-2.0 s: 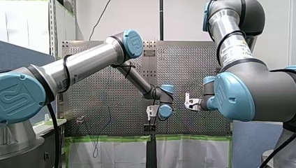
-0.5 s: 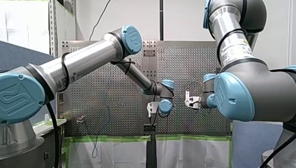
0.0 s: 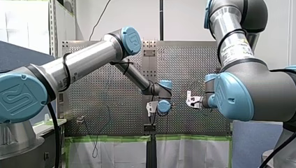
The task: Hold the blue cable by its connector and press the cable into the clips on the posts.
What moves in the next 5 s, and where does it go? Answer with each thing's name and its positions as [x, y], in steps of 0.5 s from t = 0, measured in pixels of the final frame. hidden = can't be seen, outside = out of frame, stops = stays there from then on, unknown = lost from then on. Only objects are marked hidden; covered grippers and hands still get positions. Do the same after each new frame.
robot's left gripper: [166, 105] [164, 107] [163, 109] [160, 108] [160, 105] [159, 106] [159, 107] [159, 110] [162, 106] [167, 111] [168, 108]

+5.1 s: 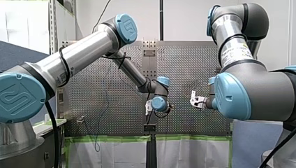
robot's left gripper: [168, 108] [168, 108] [168, 108] [169, 107] [167, 97] [161, 90] [156, 86] [150, 82] [142, 79] [134, 77] [130, 76]

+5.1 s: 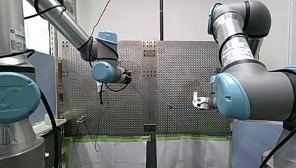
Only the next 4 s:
robot's right gripper: [201, 106] [204, 93] [201, 81] stops

